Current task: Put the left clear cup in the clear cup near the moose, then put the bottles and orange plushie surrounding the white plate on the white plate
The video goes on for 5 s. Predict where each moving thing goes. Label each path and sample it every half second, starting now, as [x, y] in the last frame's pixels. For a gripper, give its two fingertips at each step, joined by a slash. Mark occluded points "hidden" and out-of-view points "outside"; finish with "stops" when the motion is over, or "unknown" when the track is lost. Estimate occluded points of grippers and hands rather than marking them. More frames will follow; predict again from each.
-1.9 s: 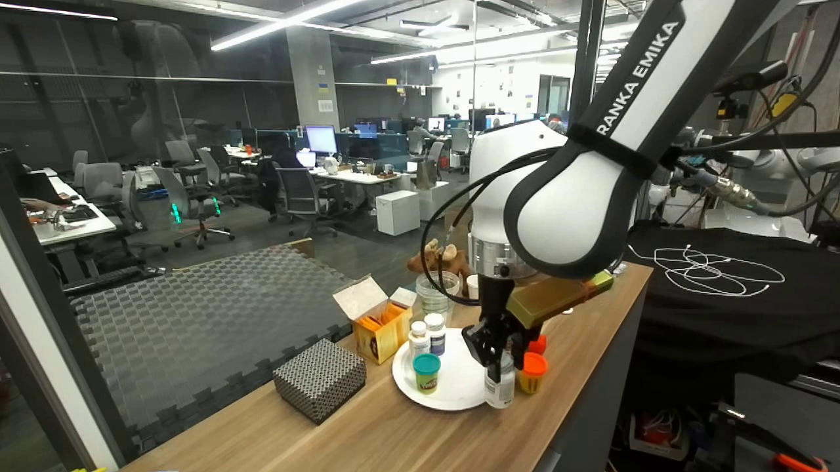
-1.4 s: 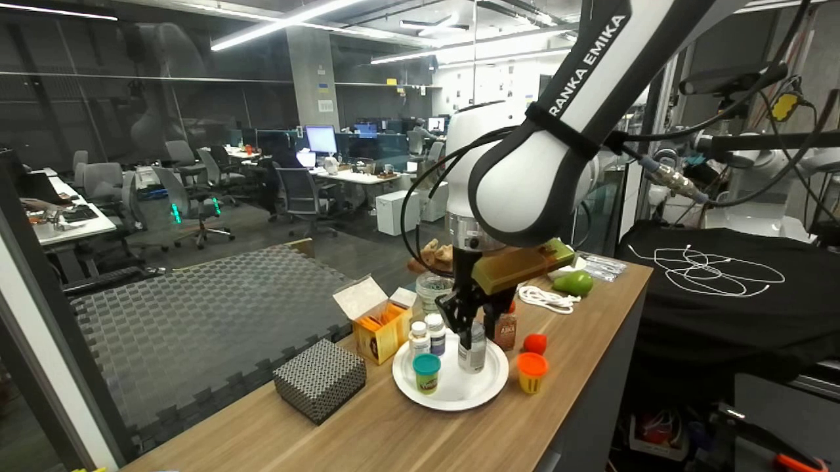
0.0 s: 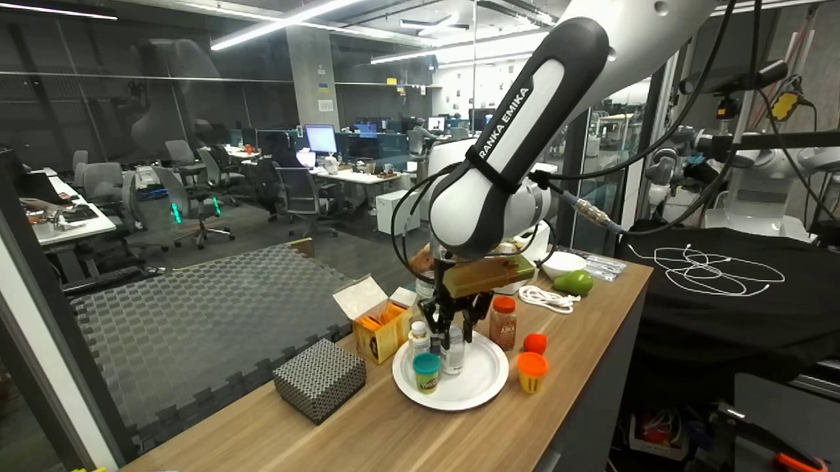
spice bottle with red cap: [503, 324] [503, 324] [503, 324] [503, 324] [503, 324] [503, 324] [503, 323] [504, 323] [505, 323] [491, 305] [476, 306]
gripper: [467, 341]/[447, 347] [463, 342]/[444, 348] [469, 329]/[430, 341] [491, 313]/[451, 326] [528, 294]/[490, 307] [535, 294]/[497, 306] [527, 305]/[488, 315] [520, 314]/[495, 319] [519, 313]/[499, 318] [508, 294]/[488, 300] [487, 294]/[467, 303]

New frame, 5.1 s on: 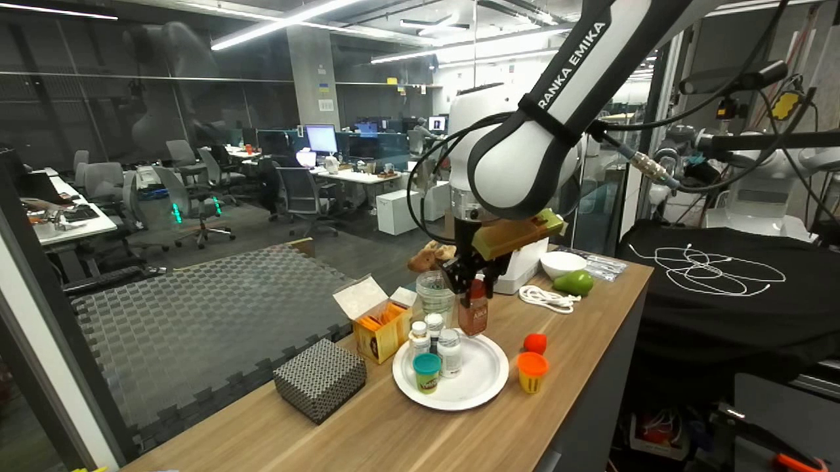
spice bottle with red cap: [472, 308] [472, 318] [469, 328] [467, 330] stops
gripper: [486, 296]/[467, 305] [485, 306]/[466, 315] [481, 319]/[461, 326] [481, 318]/[461, 325] [479, 323]/[459, 330] [488, 312]/[452, 324] [516, 301]/[475, 310] [558, 339]/[512, 350] [564, 359]/[518, 370] [551, 358]/[507, 366] [545, 370]/[519, 374]

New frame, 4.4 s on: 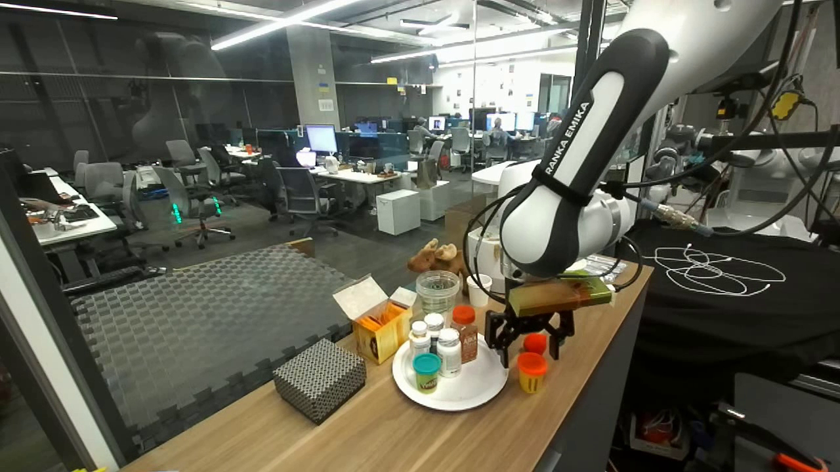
yellow tub with orange lid: [532, 372] [531, 371] [530, 370] [508, 347] [478, 346] [469, 356] [464, 367] [458, 378] stops
gripper: [552, 358]/[507, 366] [545, 370]/[519, 375] [544, 368]/[518, 373] [523, 342]/[497, 348] [489, 341]/[464, 347] [475, 354]/[450, 361] [476, 365]/[451, 374] [472, 371]/[446, 381] [486, 356]/[443, 371] [535, 340]/[492, 352] [563, 341]/[517, 344]

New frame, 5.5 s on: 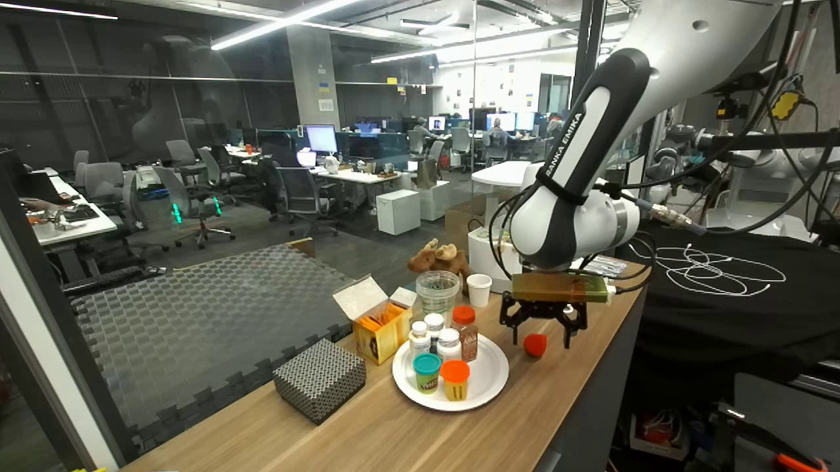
small red-orange plushie: [534, 345] [534, 345] [534, 345] [532, 345] [530, 345] [517, 336] [498, 343] [484, 361] [478, 372] stops
gripper: [564, 346]/[517, 344] [563, 343]/[517, 337] [555, 343]/[511, 336] [549, 354]/[518, 349] [542, 357]/[520, 354] [534, 346]/[511, 342] [503, 357]/[478, 353] [498, 366]/[473, 365] [504, 359]/[463, 358] [506, 350]/[459, 349] [550, 311]/[508, 330]

